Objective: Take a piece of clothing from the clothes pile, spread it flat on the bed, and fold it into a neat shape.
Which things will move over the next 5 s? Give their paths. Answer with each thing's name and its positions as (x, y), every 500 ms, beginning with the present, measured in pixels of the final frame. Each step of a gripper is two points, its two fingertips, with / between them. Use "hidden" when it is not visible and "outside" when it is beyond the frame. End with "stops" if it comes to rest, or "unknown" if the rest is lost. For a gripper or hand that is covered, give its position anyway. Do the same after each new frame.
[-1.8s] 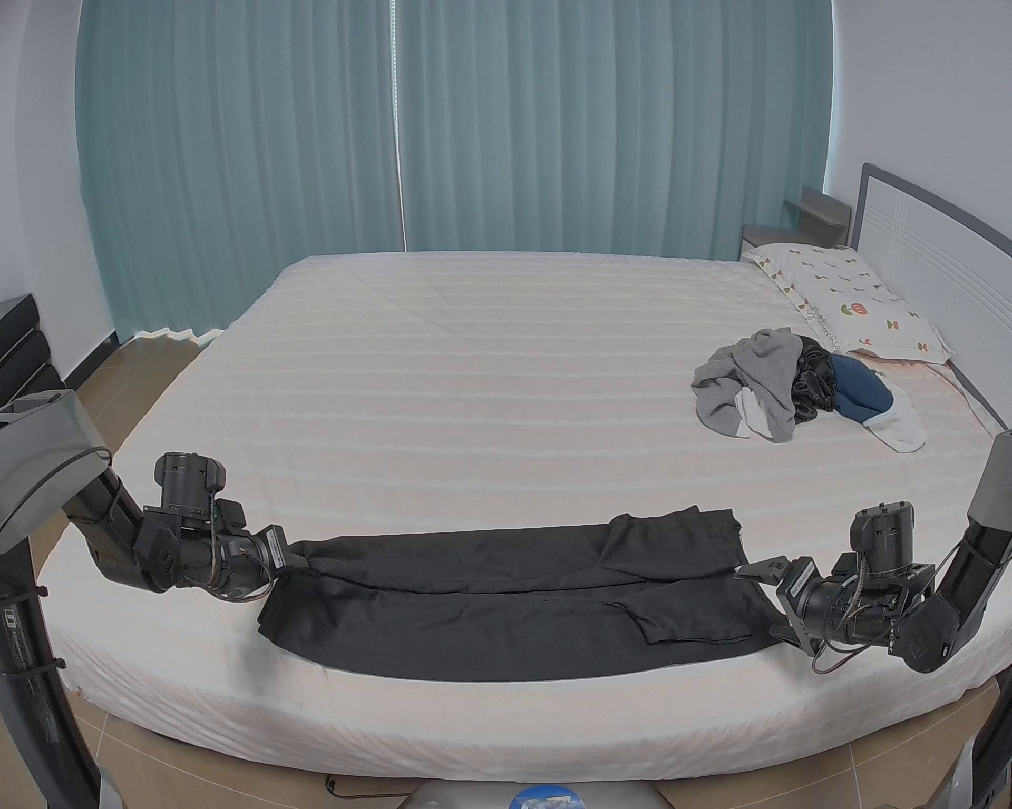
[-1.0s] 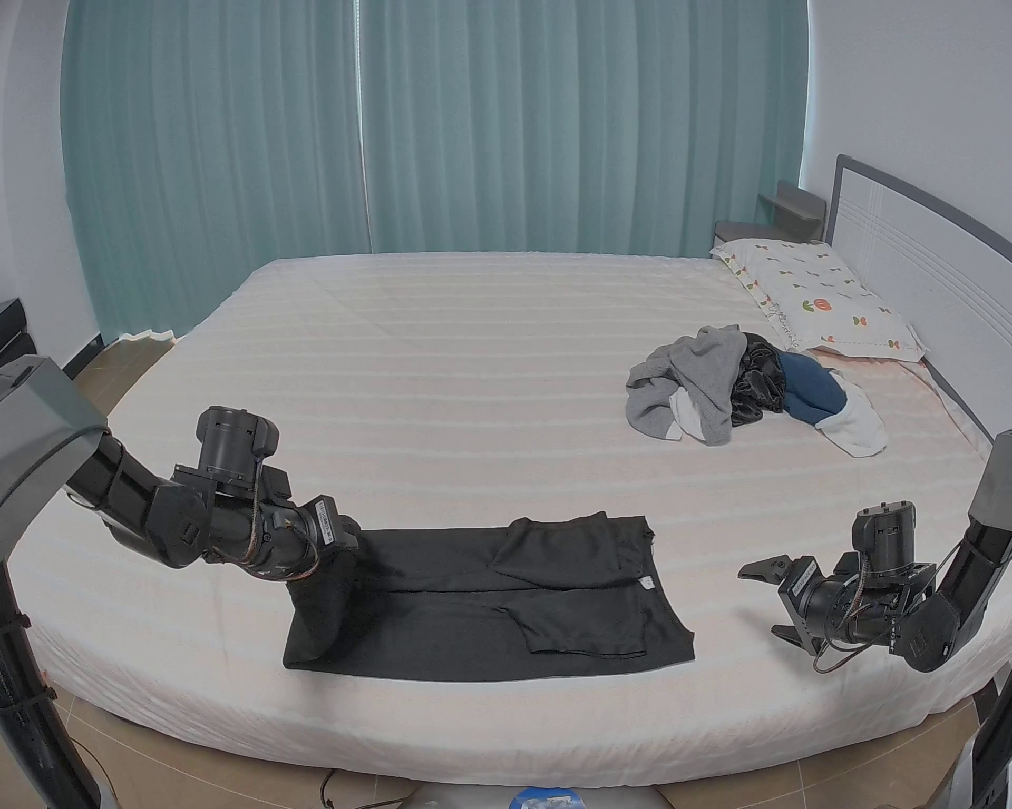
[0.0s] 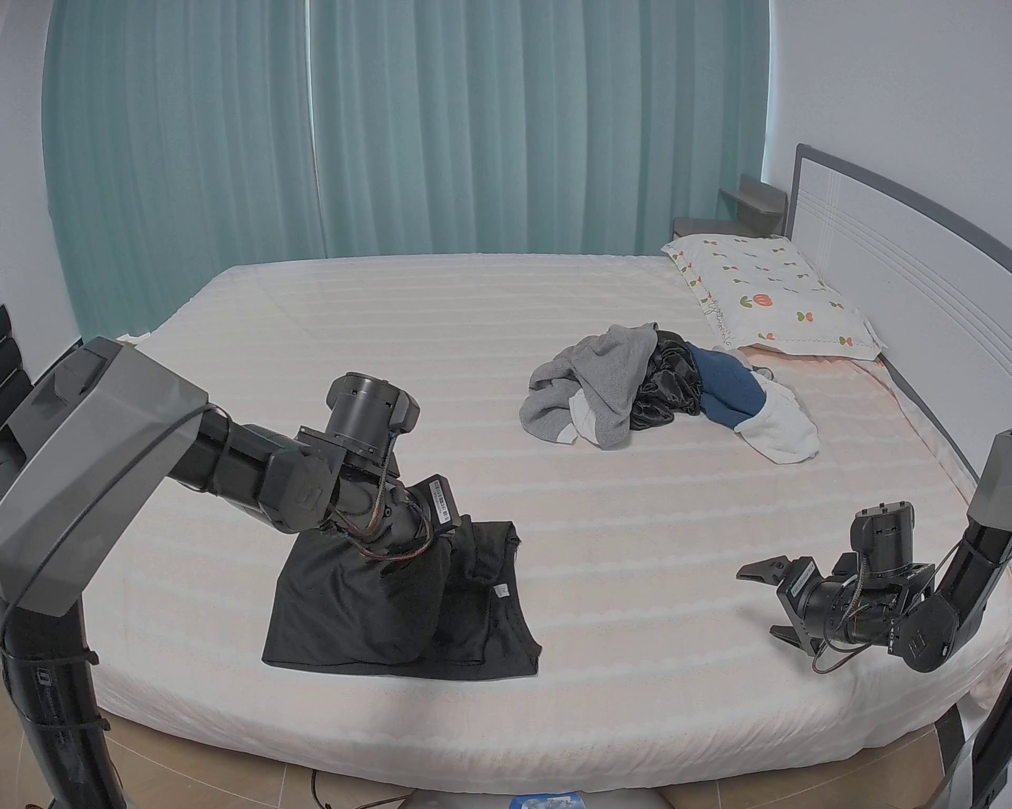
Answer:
black shirt: (400, 602) (399, 605) (398, 608) (419, 608) (473, 609) (543, 611) (571, 614) stops
robot's left gripper: (444, 534)/(450, 531) (440, 557)/(509, 522) (414, 555)/(481, 511) (353, 579)/(404, 522) (327, 589)/(367, 527) (326, 600)/(364, 539) stops
robot's right gripper: (742, 567)/(773, 622) (741, 568)/(772, 623) (740, 567)/(771, 622) (684, 591)/(732, 634) (612, 592)/(679, 618) (587, 593)/(662, 608) (616, 601)/(690, 609) (664, 619)/(736, 628) (709, 622)/(775, 628) (727, 591)/(788, 605) (628, 563)/(689, 595)

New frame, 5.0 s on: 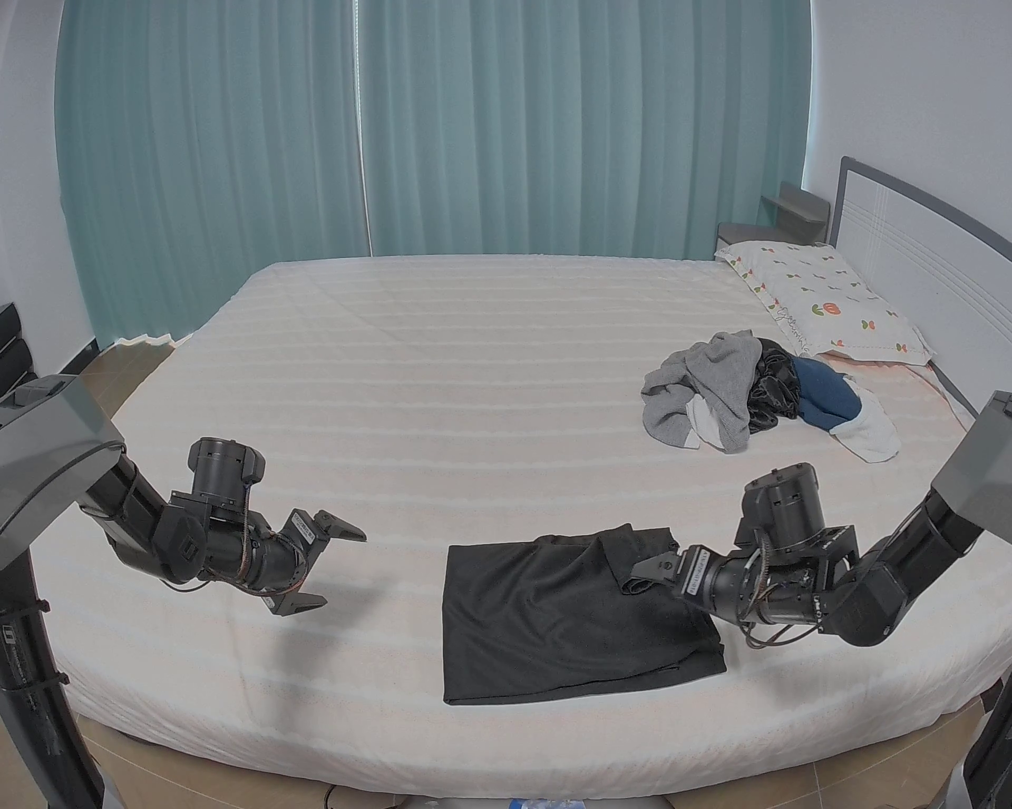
black shirt: (574, 618) (574, 618) (574, 618) (574, 618) (574, 618) (575, 630) (569, 632) (568, 627) (566, 589) stops
robot's right gripper: (628, 563)/(689, 595) (570, 575)/(633, 606) (596, 516)/(651, 553) (654, 493)/(700, 533) (659, 493)/(705, 534) (656, 495)/(703, 536) (657, 507)/(705, 546) (657, 514)/(706, 553) (656, 550)/(708, 580) (676, 591)/(689, 594) (698, 604)/(701, 605)

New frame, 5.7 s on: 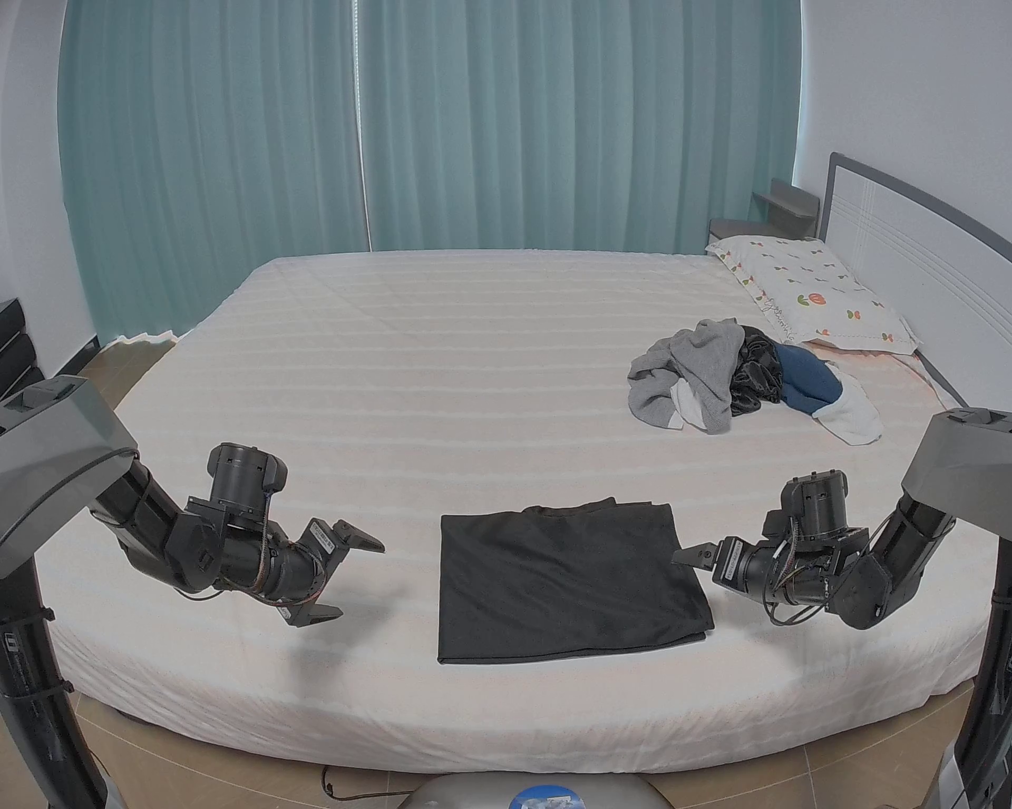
black shirt: (568, 585) (540, 595) (525, 612) stops
robot's left gripper: (340, 611)/(380, 549) (337, 608)/(378, 547) (343, 594)/(386, 536) (360, 585)/(412, 540) (362, 588)/(414, 542) (363, 587)/(414, 542) (368, 577)/(418, 531) (383, 570)/(428, 532) (403, 555)/(406, 553) (394, 552)/(397, 549) (395, 553)/(397, 551)
robot's right gripper: (677, 548)/(728, 573) (670, 529)/(717, 563) (647, 523)/(694, 557) (608, 519)/(657, 550) (621, 532)/(629, 537) (638, 524)/(640, 526) (641, 519)/(644, 521) (641, 524)/(643, 525) (640, 523)/(642, 525) (639, 522)/(641, 524) (620, 504)/(666, 535)

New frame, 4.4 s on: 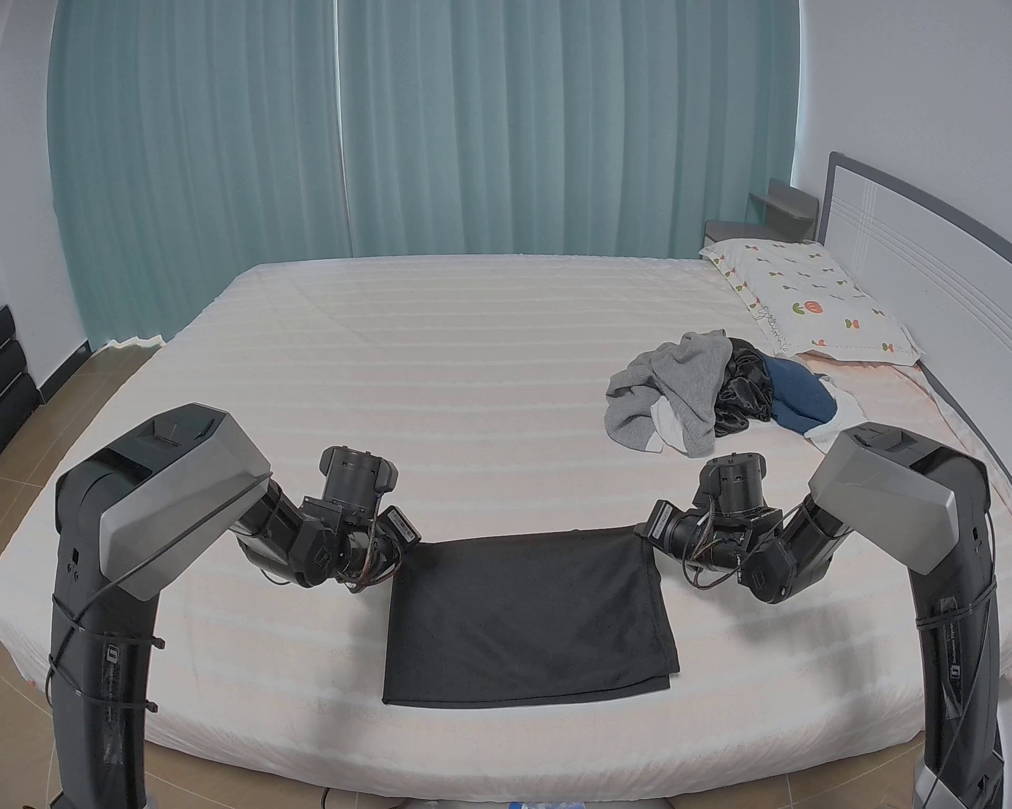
robot's left gripper: (394, 551)/(397, 548) (394, 553)/(397, 550) (388, 559)/(406, 542) (362, 572)/(408, 522) (342, 579)/(385, 524) (338, 577)/(380, 521) (337, 577)/(378, 521) (345, 590)/(393, 540) (372, 611)/(430, 584) (387, 619)/(448, 595) (397, 617)/(440, 601)
robot's right gripper: (639, 521)/(642, 523) (621, 511)/(656, 535) (631, 515)/(677, 547) (640, 580)/(688, 608) (648, 639)/(681, 651) (668, 657)/(671, 658) (649, 644)/(699, 663) (687, 587)/(723, 627) (692, 601)/(722, 641) stops

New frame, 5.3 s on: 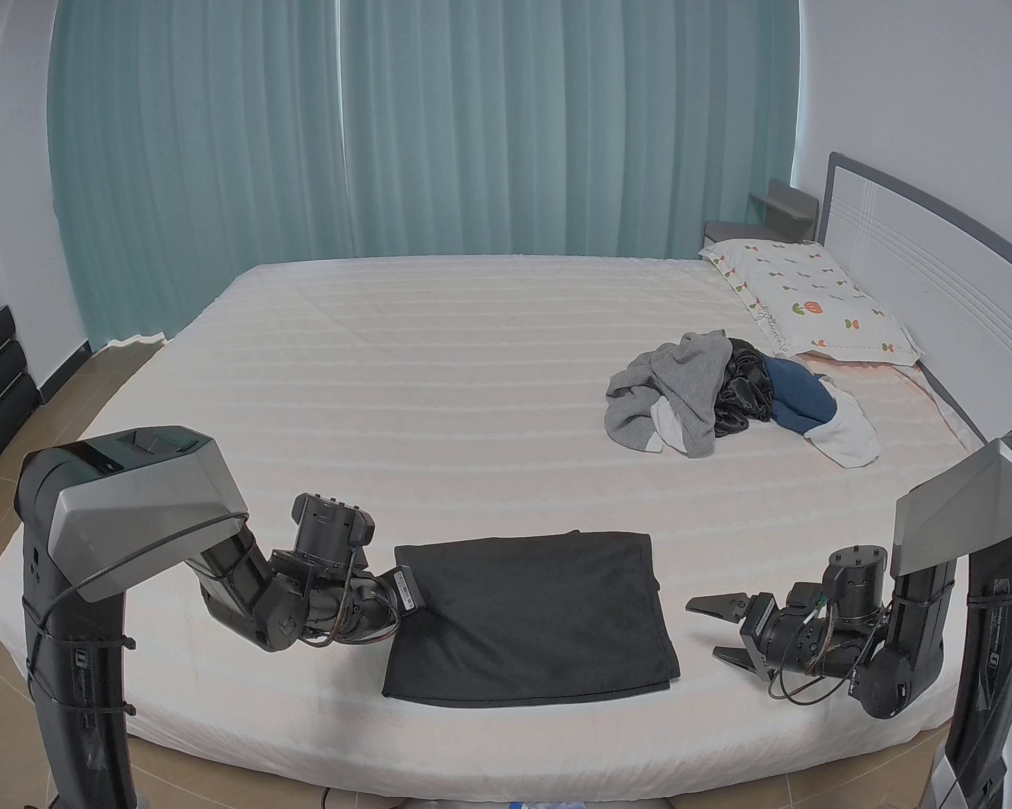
black shirt: (528, 619) (527, 619) (527, 618) (527, 608) (527, 593) (532, 593) (533, 598) (522, 601) (516, 604) (519, 611) (520, 615)
robot's left gripper: (417, 605)/(422, 603) (415, 603)/(419, 600) (415, 601)/(419, 599) (418, 595)/(422, 592) (420, 586)/(424, 583) (414, 580)/(418, 578) (403, 576)/(407, 573) (393, 581)/(396, 578) (388, 586)/(392, 583) (385, 598)/(403, 585) (376, 588)/(427, 548)

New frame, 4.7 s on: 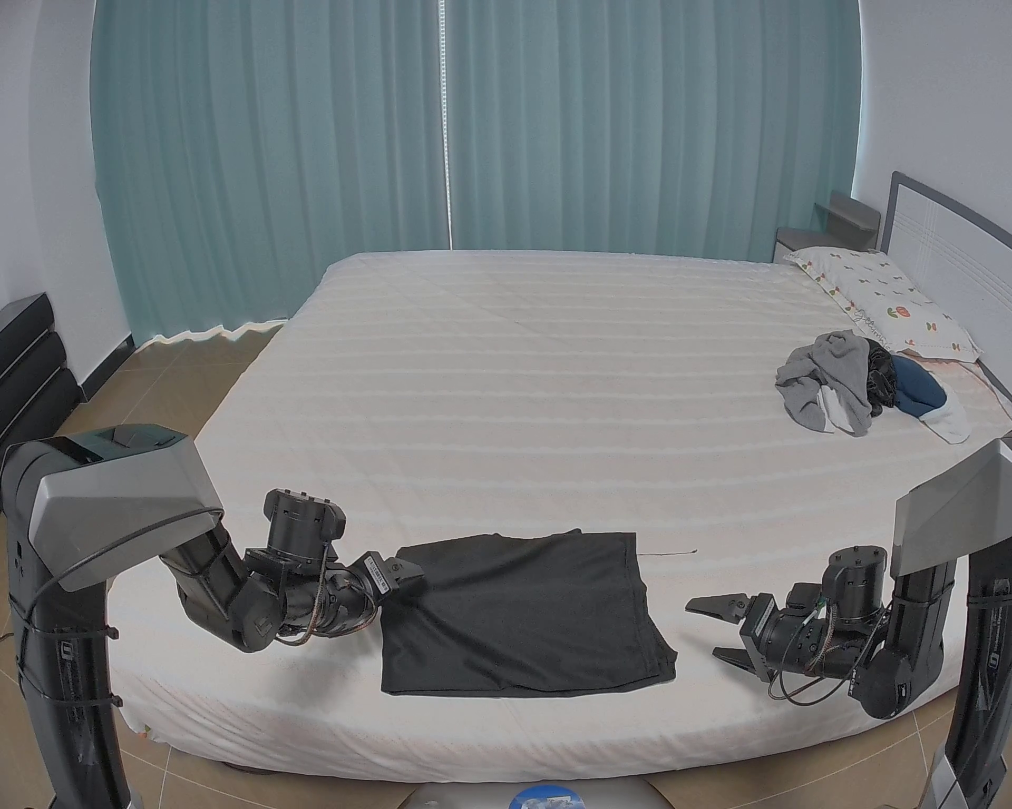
robot's left gripper: (370, 609)/(420, 571) (381, 581)/(431, 544) (392, 551)/(395, 549) (387, 552)/(392, 548) (348, 565)/(393, 516) (261, 470)/(306, 406) (126, 448)/(174, 388) (27, 505)/(74, 469) outside/(19, 568) outside/(0, 610) outside/(23, 645)
robot's right gripper: (692, 598)/(717, 643) (692, 597)/(717, 642) (692, 597)/(717, 642) (692, 597)/(717, 642) (712, 573)/(738, 617) (818, 496)/(844, 521) (902, 546)/(926, 551) (929, 692)/(956, 636) (964, 755)/(1001, 656) (987, 696)/outside (973, 699)/outside

